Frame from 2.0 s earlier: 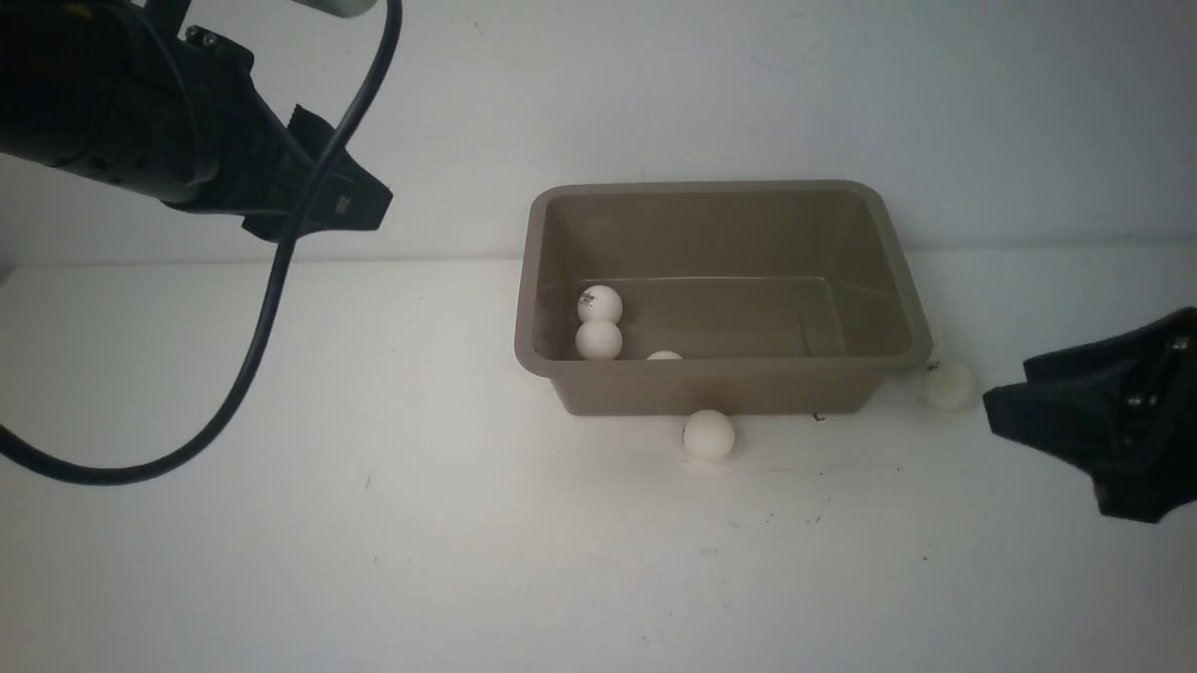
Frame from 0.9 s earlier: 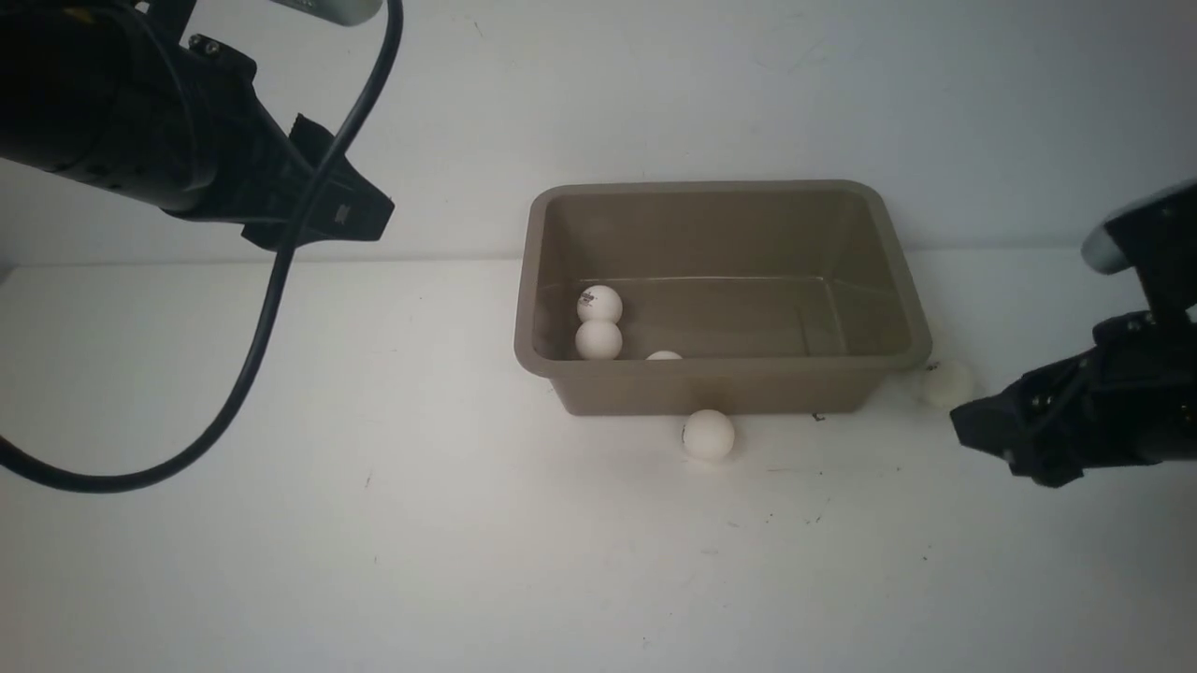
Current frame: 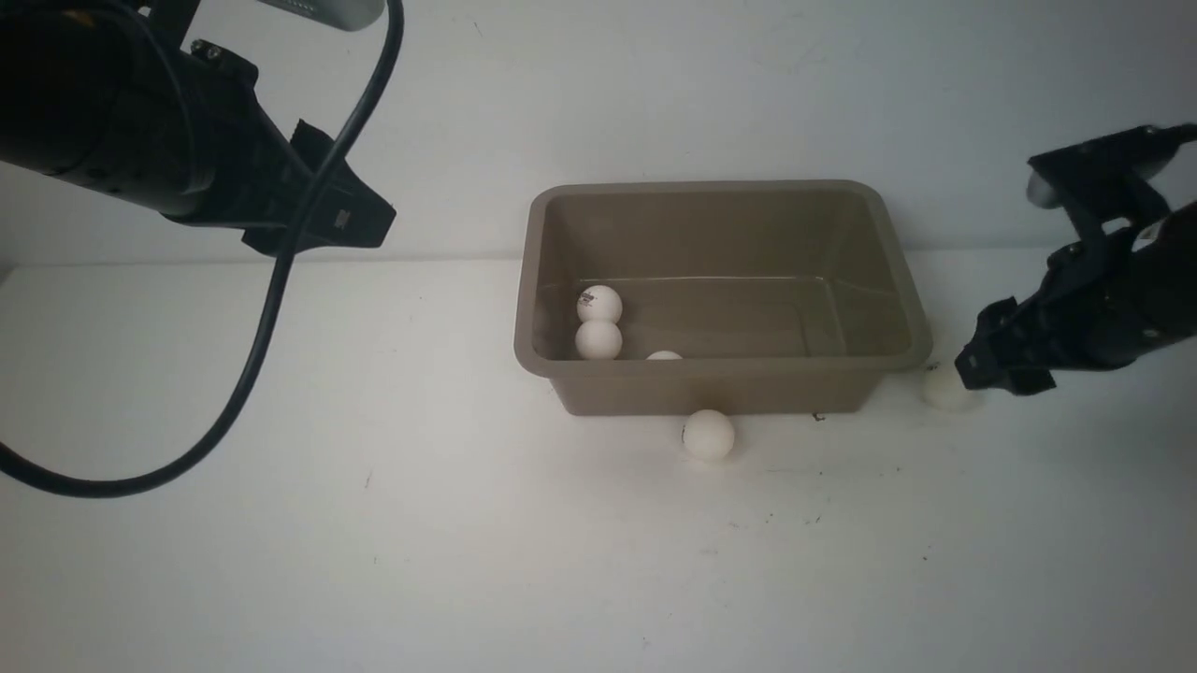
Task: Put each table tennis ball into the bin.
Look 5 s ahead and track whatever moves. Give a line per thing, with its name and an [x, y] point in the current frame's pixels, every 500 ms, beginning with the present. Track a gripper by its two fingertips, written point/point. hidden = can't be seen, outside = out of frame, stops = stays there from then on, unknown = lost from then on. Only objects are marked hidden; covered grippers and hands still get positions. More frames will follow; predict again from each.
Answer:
white table tennis ball: [948, 383] [948, 383] [948, 383] [948, 383] [948, 383] [948, 383] [948, 383] [948, 383] [958, 345] [970, 297] [981, 249]
robot's right gripper: [997, 368]/[1054, 355] [975, 369]/[1030, 358] [946, 402]/[997, 393] [941, 366]/[991, 356] [928, 378]/[976, 370] [922, 382]/[971, 375] [915, 372]/[964, 367] [914, 374]/[963, 370] [918, 388]/[966, 381] [934, 382]/[970, 374] [989, 283]/[1029, 273]

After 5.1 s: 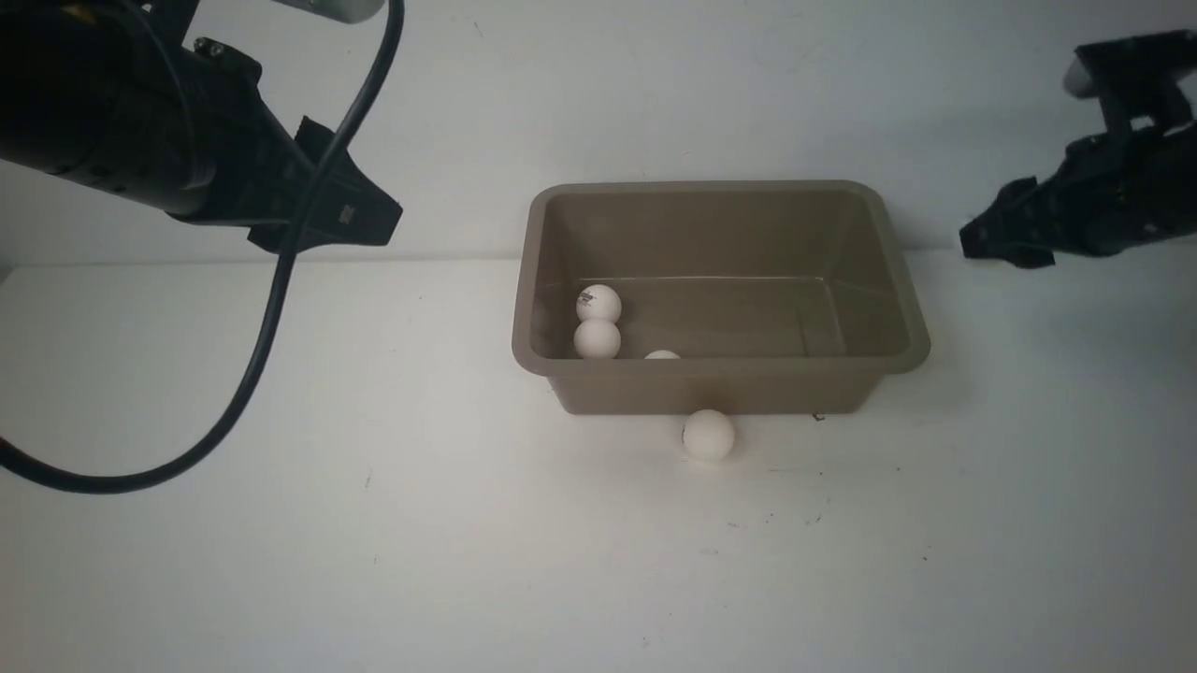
white table tennis ball: [984, 239] [868, 239] [787, 344] [676, 313] [636, 308] [655, 338] [677, 338] [692, 340] stops
robot's left gripper: [341, 198]/[386, 219] [341, 198]/[386, 219] [347, 198]/[391, 219] [367, 193]/[411, 211] [371, 198]/[414, 218] stops
robot's right gripper: [977, 256]/[1018, 247] [865, 244]/[893, 230] [862, 229]/[907, 201] [992, 252]/[1039, 223] [931, 329]/[963, 300] [918, 331]/[948, 305] [913, 350]/[943, 326] [934, 328]/[935, 327] [995, 242]/[999, 240] [953, 246]/[979, 236] [929, 270]/[955, 260]

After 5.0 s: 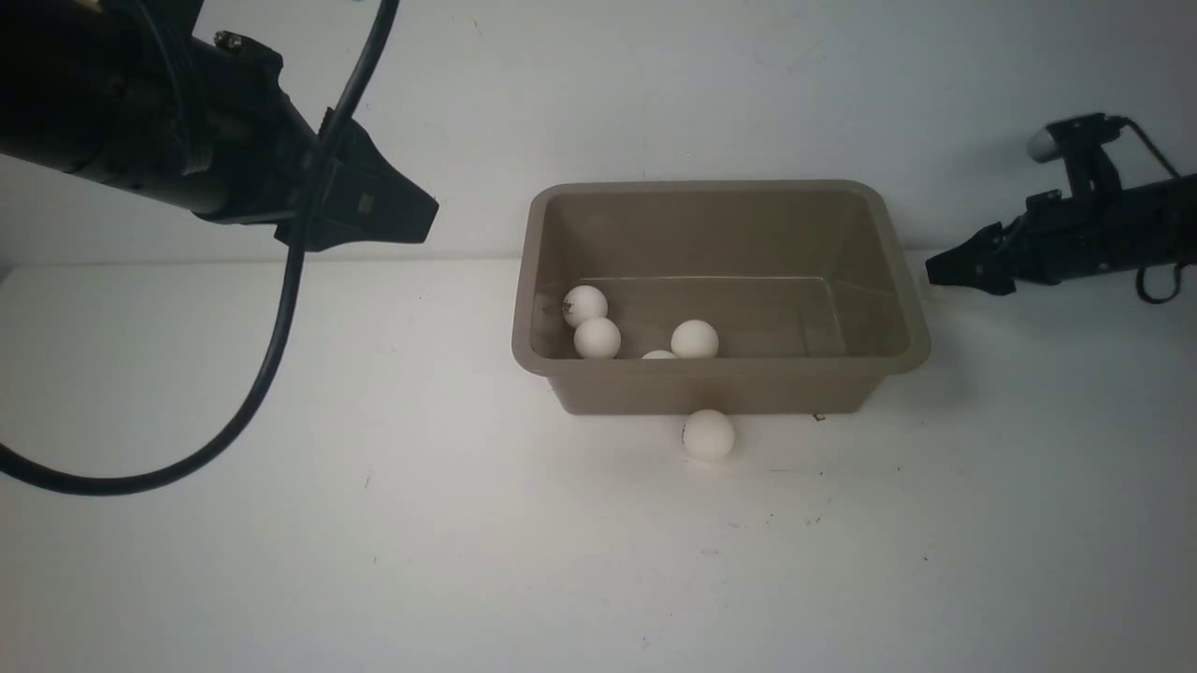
white table tennis ball: [920, 277] [905, 267] [896, 260] hidden hidden hidden hidden hidden hidden hidden hidden
robot's left gripper: [378, 198]/[421, 216] [379, 200]/[421, 218] [379, 205]/[422, 223] [379, 205]/[422, 223] [379, 205]/[422, 223] [379, 205]/[422, 223] [379, 205]/[422, 223] [379, 205]/[422, 223] [383, 208]/[426, 225] [589, 423]/[618, 458] [678, 503]/[710, 532]
robot's right gripper: [929, 270]/[955, 260] [932, 272]/[959, 260] [920, 251]/[948, 240] [902, 235]/[932, 221] [903, 246]/[933, 233] [896, 261]/[925, 248] [883, 265]/[913, 251] [909, 244]/[910, 244] [949, 129]/[949, 129] [977, 40]/[977, 40] [977, 41]/[977, 41]

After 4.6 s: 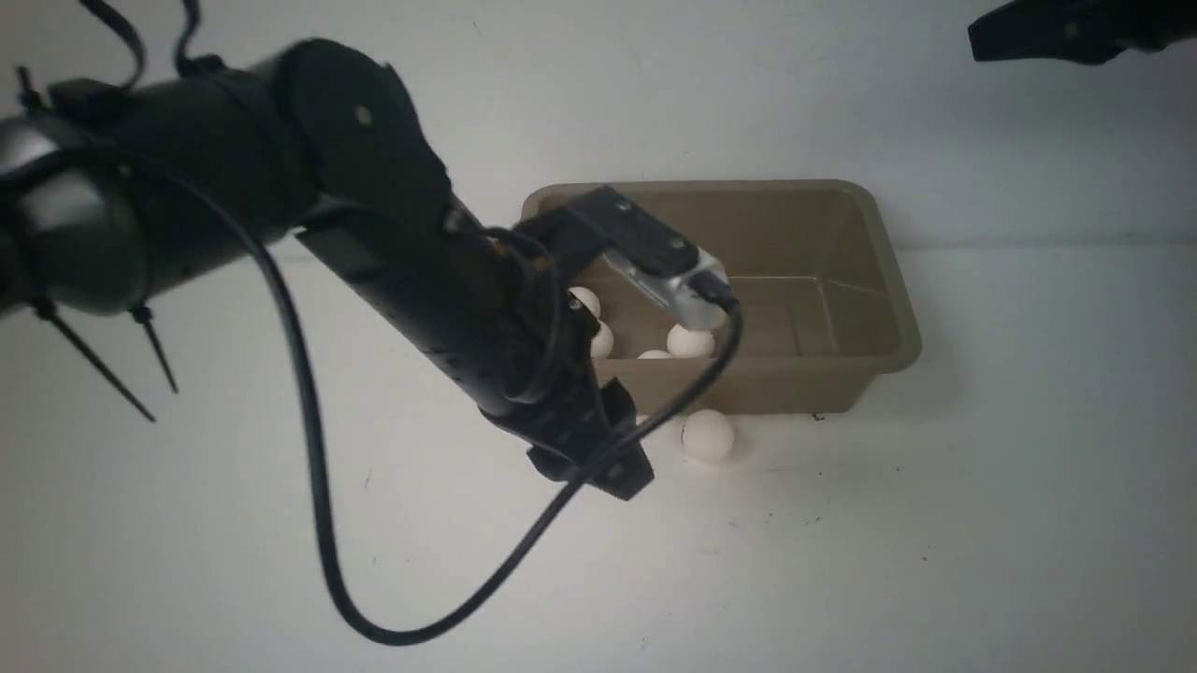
white table tennis ball: [709, 436] [709, 436] hidden hidden hidden [858, 434] [887, 444] [885, 449] [869, 450] [858, 451] [858, 451]
robot's left gripper: [613, 453]/[642, 488] [682, 509]/[714, 538] [701, 412]/[747, 433] [707, 426]/[754, 440] [709, 437]/[755, 454] [731, 353]/[777, 390] [490, 216]/[545, 259] [476, 218]/[530, 263] [472, 228]/[525, 274] [475, 220]/[528, 265] [476, 216]/[529, 262]
robot's right gripper: [977, 41]/[977, 41] [976, 38]/[976, 38] [972, 30]/[972, 30] [971, 27]/[971, 27] [1002, 82]/[1002, 82] [1073, 145]/[1073, 145] [1024, 367]/[1033, 367] [907, 450]/[964, 426] [872, 400]/[937, 378] [852, 416]/[916, 399] [844, 425]/[909, 412]

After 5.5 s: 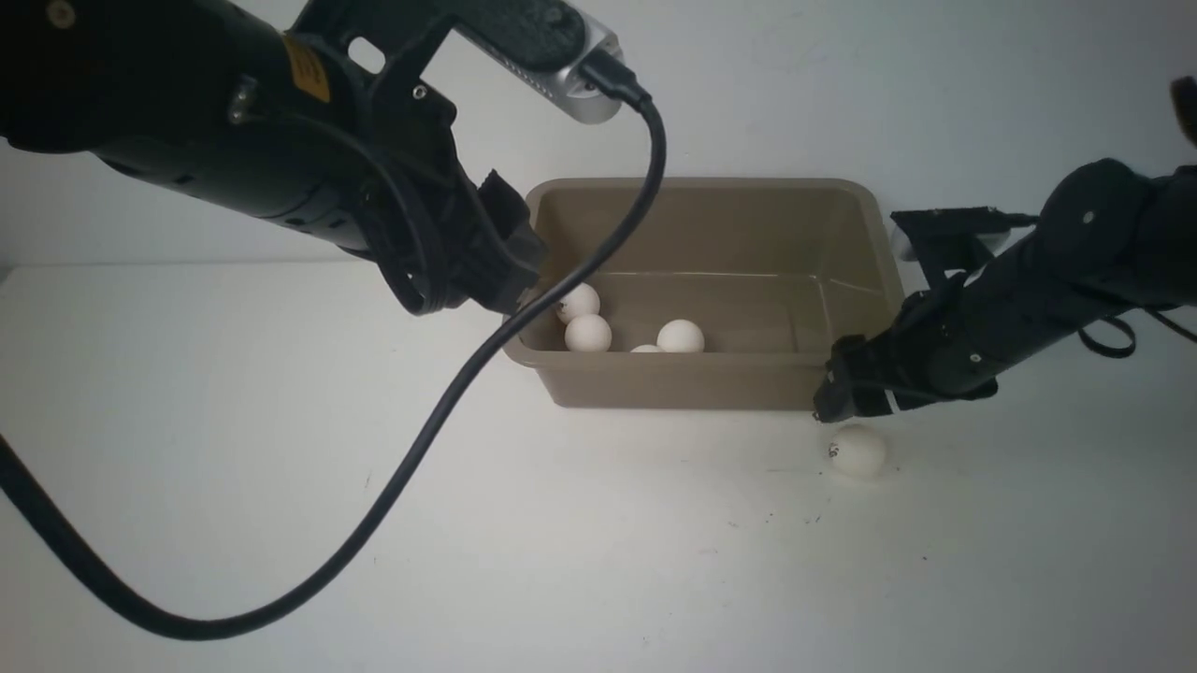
white table tennis ball: [858, 451] [858, 451] [858, 451] [858, 451] [858, 451] [858, 451] hidden hidden [933, 329] [817, 228] [798, 265]
robot's left gripper: [477, 213]/[531, 259] [477, 213]/[531, 259] [477, 213]/[531, 259] [477, 211]/[532, 256] [481, 201]/[535, 247] [481, 201]/[535, 247] [481, 200]/[536, 245] [484, 191]/[539, 236] [487, 178]/[543, 222] stops
robot's right gripper: [833, 416]/[899, 406] [824, 414]/[891, 402] [835, 463]/[903, 451] [822, 444]/[888, 432] [824, 440]/[887, 429] [825, 448]/[888, 437] [826, 461]/[887, 449] [845, 463]/[887, 451] [926, 390]/[972, 366] [788, 258]/[824, 236] [776, 254]/[827, 222]

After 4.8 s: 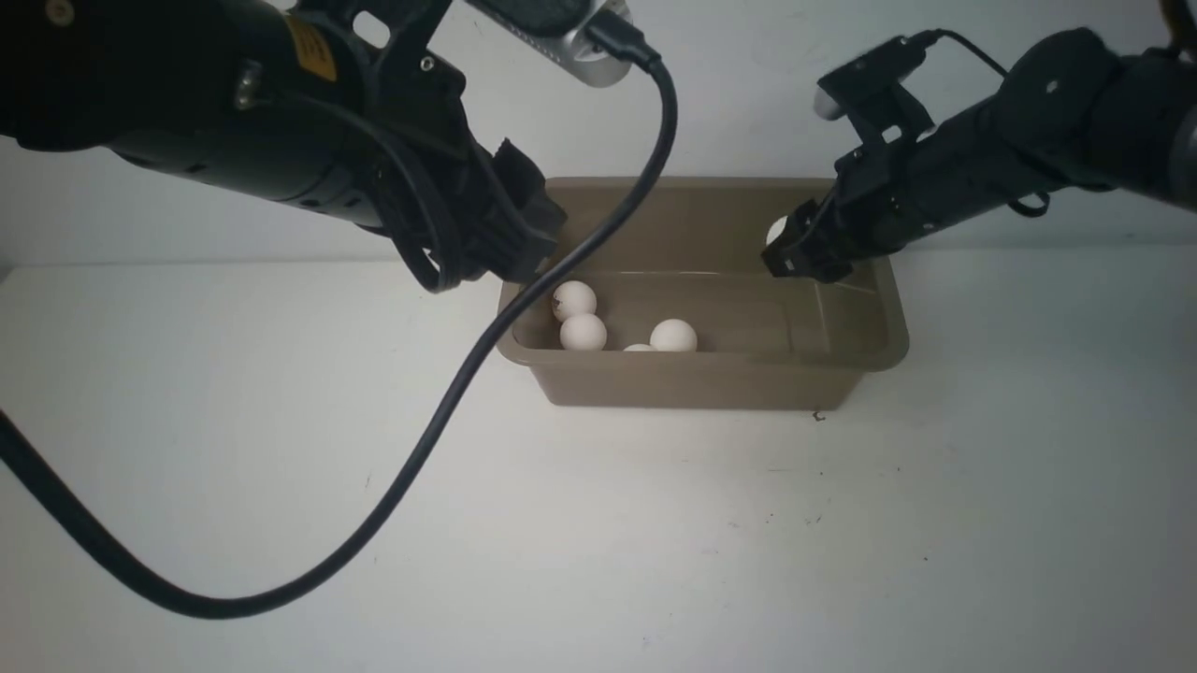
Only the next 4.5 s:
white table tennis ball: [791, 239] [808, 305] [782, 294] [756, 283] [729, 275] [727, 275] [725, 275] [723, 275] [716, 276] [707, 277]
brown plastic bin: [701, 293] [701, 293] [701, 293] [701, 293] [701, 293] [693, 292] [685, 292] [680, 292] [675, 293] [670, 293]
robot's right gripper: [771, 262]/[804, 239] [821, 213]/[881, 181] [928, 219]/[980, 195] [910, 267]/[959, 247] [888, 257]/[935, 240] [871, 236]/[916, 221] [856, 252]/[900, 236] [847, 269]/[890, 254] [841, 263]/[884, 250] [826, 259]/[867, 247]

